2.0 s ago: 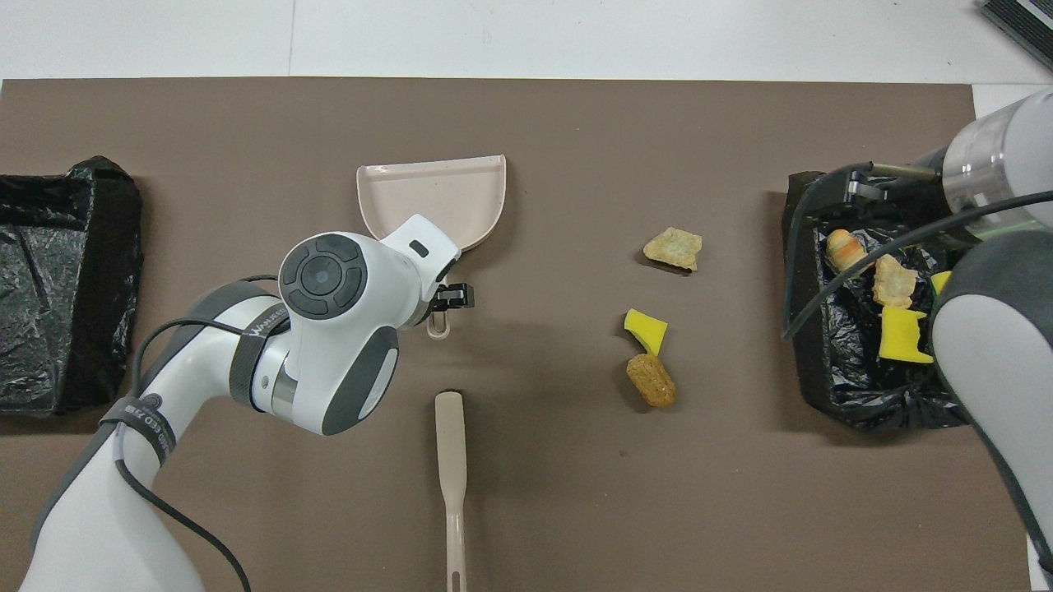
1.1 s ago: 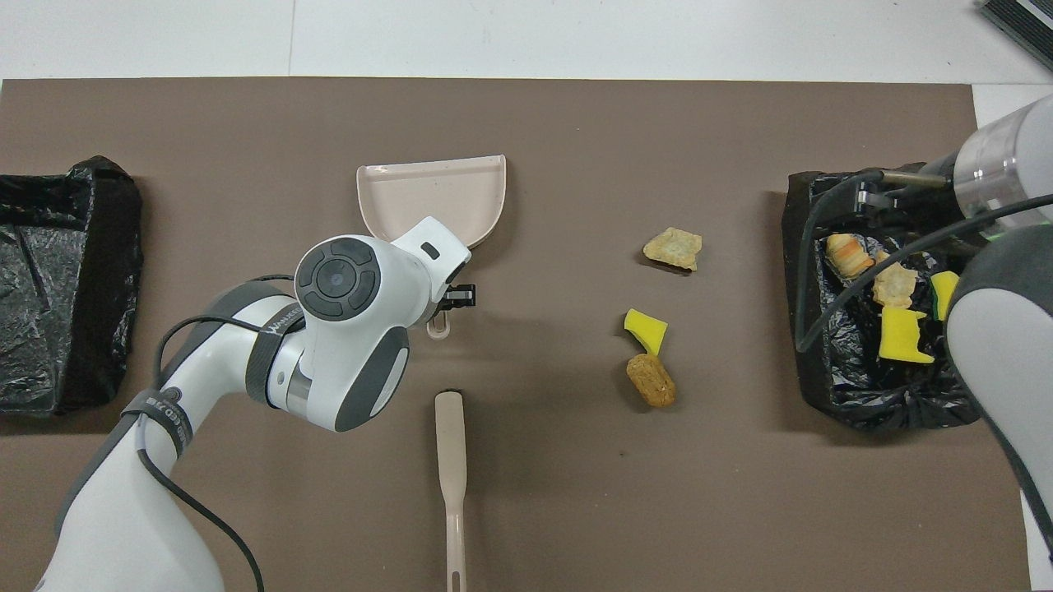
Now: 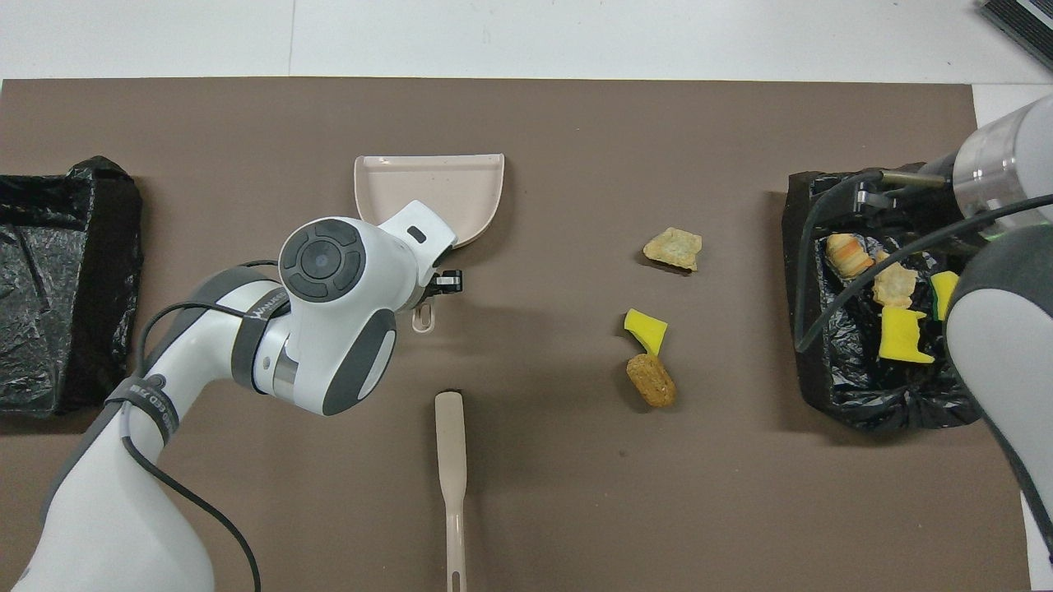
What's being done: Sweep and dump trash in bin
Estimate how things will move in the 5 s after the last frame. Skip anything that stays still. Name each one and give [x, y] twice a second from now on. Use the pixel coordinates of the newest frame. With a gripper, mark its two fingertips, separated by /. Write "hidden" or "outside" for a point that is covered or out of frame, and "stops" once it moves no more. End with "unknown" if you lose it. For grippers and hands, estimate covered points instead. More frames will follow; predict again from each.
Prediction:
beige dustpan: [428, 219] [374, 186] [321, 181] [275, 205] [257, 239] [258, 265] [258, 265] [254, 265] [264, 257] [323, 258] [409, 267]
beige hand brush: [452, 487] [452, 487] [452, 487] [452, 487] [452, 487] [452, 487] [453, 487] [460, 487] [477, 451] [591, 397] [708, 368]
robot's left gripper: [435, 285]/[415, 286] [366, 255]/[345, 253] [273, 252]/[254, 242] [191, 262]/[177, 248] [154, 290]/[147, 271] [153, 295]/[150, 276] [153, 296]/[150, 276] [149, 296]/[145, 277] [159, 292]/[155, 273] [239, 278]/[234, 258] [321, 296]/[317, 276]
robot's right gripper: [905, 242]/[816, 229] [894, 240]/[806, 227] [753, 330]/[667, 327] [602, 457]/[527, 455] [509, 517]/[441, 514] [493, 539]/[430, 539] [489, 550]/[438, 551] [471, 548]/[453, 549] [479, 520]/[460, 519] [602, 443]/[582, 440] [719, 432]/[699, 430]

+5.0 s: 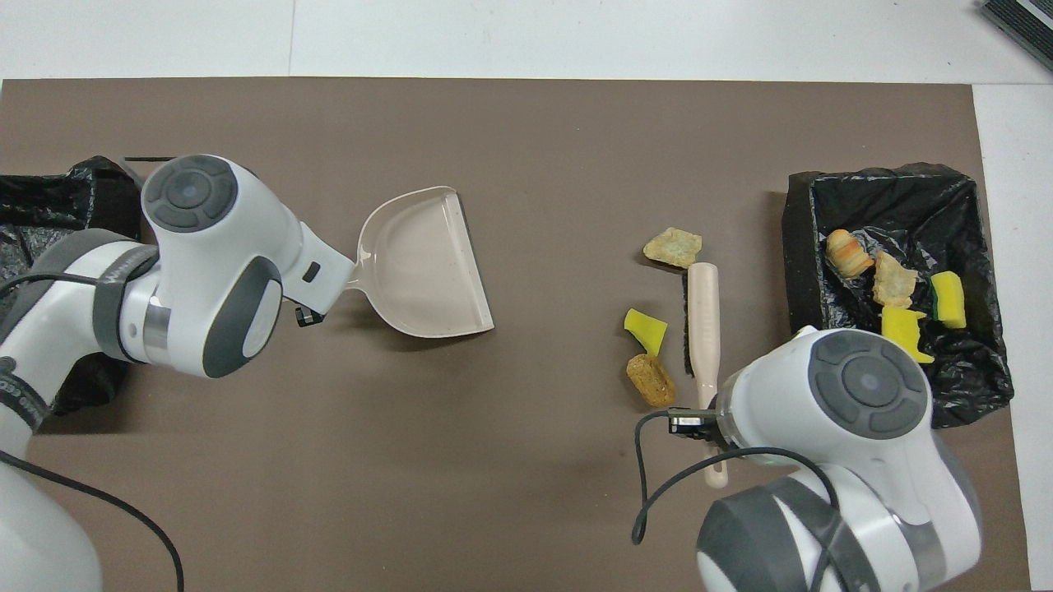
beige dustpan: [408, 266] [442, 304] [449, 314] [458, 319] [463, 323] [452, 335] [442, 375] [455, 397] [466, 397] [458, 372] [441, 330]
beige hand brush: [708, 367] [725, 409] [652, 381] [563, 362] [497, 396] [508, 432] [547, 472] [579, 489] [544, 454] [516, 420] [579, 353]
yellow sponge piece: [645, 331] [645, 331] [614, 324] [527, 298] [456, 298] [443, 312] [432, 347] [445, 371] [455, 379] [442, 363] [422, 323]
brown nugget: [650, 380] [650, 380] [613, 388] [577, 391] [566, 400] [565, 404] [567, 406] [560, 403] [516, 380] [474, 345] [454, 304]
robot's left gripper: [319, 294]/[314, 274] [354, 333]/[350, 312] [359, 343]/[355, 323] [372, 349]/[368, 328] [380, 349]/[377, 328] [356, 344]/[355, 323] [344, 383]/[345, 361] [362, 416]/[361, 395] [379, 423]/[378, 402] [370, 398]/[367, 377] [347, 363]/[343, 343]
robot's right gripper: [717, 431]/[696, 430] [741, 469]/[722, 468] [665, 437]/[648, 438] [576, 409]/[558, 410] [499, 457]/[481, 458] [501, 497]/[482, 493] [545, 543]/[526, 538] [581, 560]/[562, 555] [544, 506]/[527, 503] [509, 497]/[490, 496] [587, 414]/[568, 415]

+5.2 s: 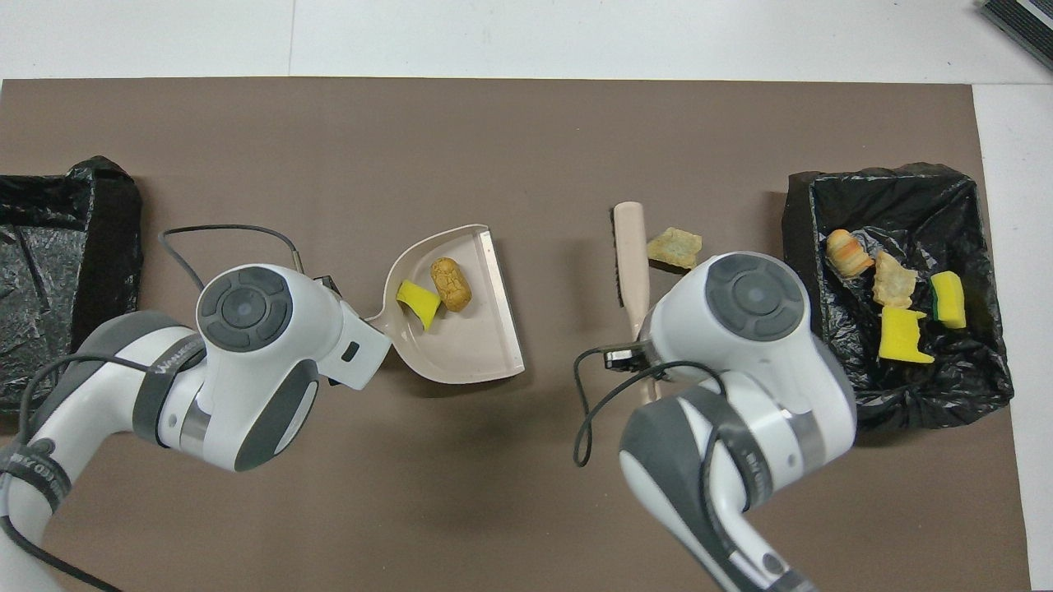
beige dustpan: [439, 309] [436, 296] [435, 298] [434, 308] [433, 316] [434, 321] [438, 320] [439, 319] [429, 298] [347, 256] [234, 230]
beige hand brush: [637, 301] [709, 255] [729, 254] [661, 281] [588, 319] [536, 351] [502, 376] [490, 382] [512, 373] [503, 411] [459, 467]
yellow sponge piece: [418, 303] [415, 291] [413, 294] [412, 304] [412, 313] [417, 316] [423, 314] [424, 312] [412, 292] [326, 253] [211, 228]
brown nugget: [449, 283] [446, 272] [445, 274] [443, 284] [444, 293] [449, 298] [454, 297] [456, 296] [444, 276] [361, 235] [249, 207]
striped pastry piece: [673, 248] [673, 248] [673, 248] [609, 272] [544, 293] [507, 306] [497, 314] [497, 318] [481, 300] [402, 262] [293, 238]
robot's left gripper: [347, 343]/[342, 323] [343, 325]/[338, 305] [342, 331]/[337, 310] [341, 338]/[337, 318] [342, 351]/[337, 331] [347, 355]/[342, 335] [354, 349]/[350, 329] [355, 348]/[351, 328] [345, 328]/[341, 308] [266, 281]/[262, 260] [116, 257]/[114, 234]
robot's right gripper: [649, 366]/[630, 367] [745, 298]/[727, 301] [756, 298]/[738, 303] [692, 326]/[675, 331] [597, 377]/[580, 380] [551, 413]/[533, 415] [521, 438]/[503, 441] [508, 449]/[489, 453] [528, 439]/[508, 441] [526, 477]/[506, 478] [471, 540]/[451, 540]

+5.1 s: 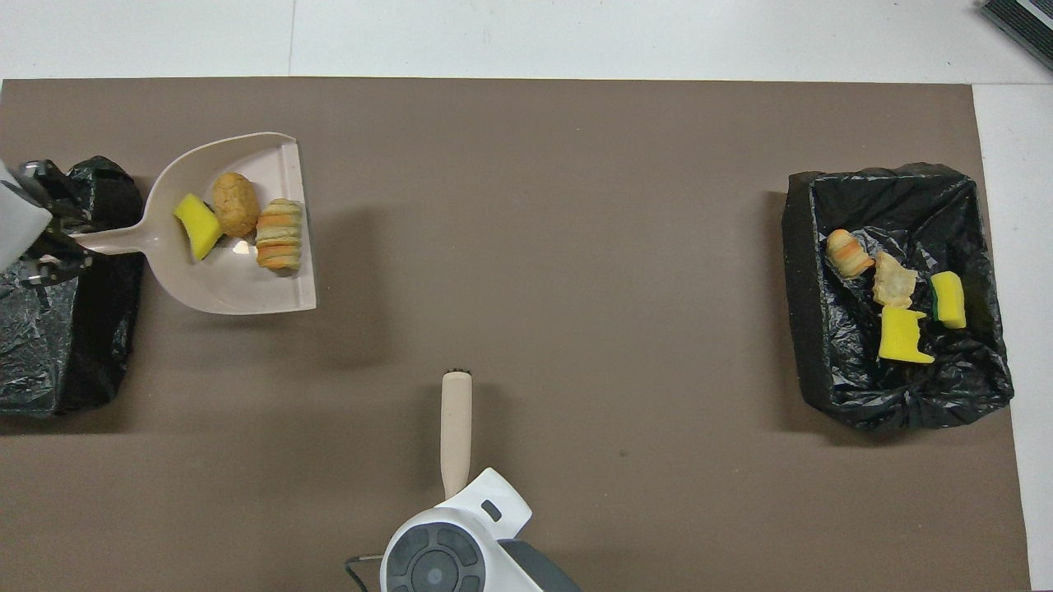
beige dustpan: [220, 227] [84, 246] [3, 239] [3, 214] hidden hidden [8, 263] [101, 225] [249, 216] [418, 230] [468, 252]
brown nugget: [235, 204] [90, 219] [5, 229] hidden [38, 221] [46, 214] [46, 214] hidden hidden [46, 214] [46, 214]
striped pastry piece: [280, 235] [132, 257] [30, 273] [26, 281] [53, 285] [53, 285] [53, 285] [53, 285] hidden [53, 285] [53, 285]
robot's left gripper: [96, 256]/[94, 232] outside outside outside outside outside outside outside [179, 294]/[156, 282] [398, 304]/[376, 300] [475, 318]/[440, 317]
robot's right gripper: [466, 541]/[447, 542] [461, 549]/[443, 550] [463, 544]/[444, 545] [459, 540]/[438, 540] [463, 504]/[426, 502] [575, 427]/[504, 404] [717, 347]/[640, 323] [848, 289]/[760, 270] [888, 268]/[798, 251] [921, 280]/[828, 263] [924, 277]/[833, 259]

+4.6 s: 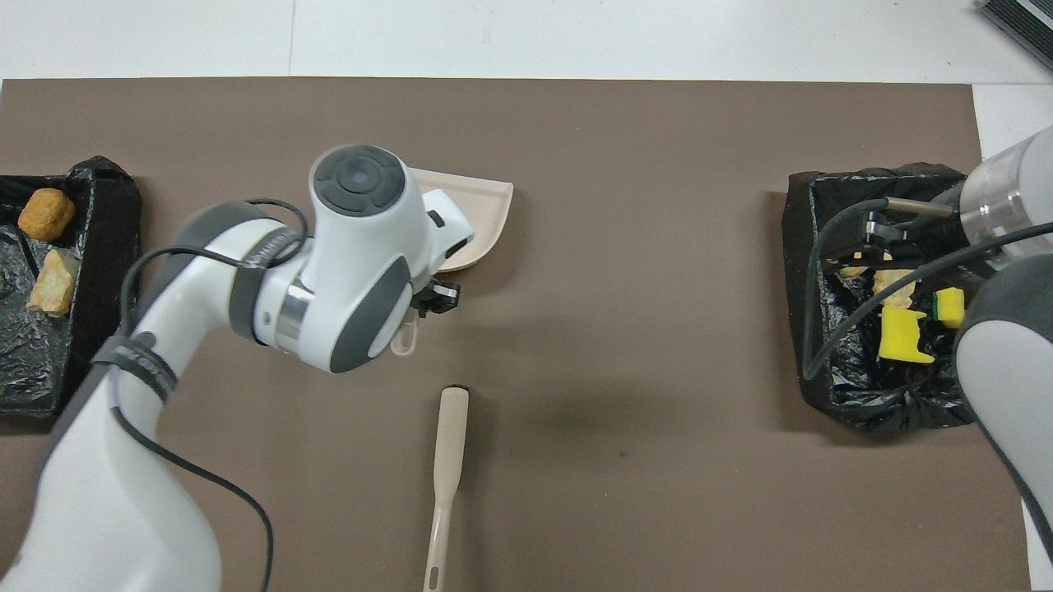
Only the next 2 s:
beige dustpan: [436, 232] [472, 255] stops
robot's left gripper: [416, 307]/[394, 304] [472, 312]/[432, 312] [354, 236]/[286, 245] [219, 224]/[145, 224] [134, 265]/[49, 259]
robot's right gripper: [922, 281]/[829, 263] [927, 277]/[835, 259] [940, 278]/[851, 256] stops

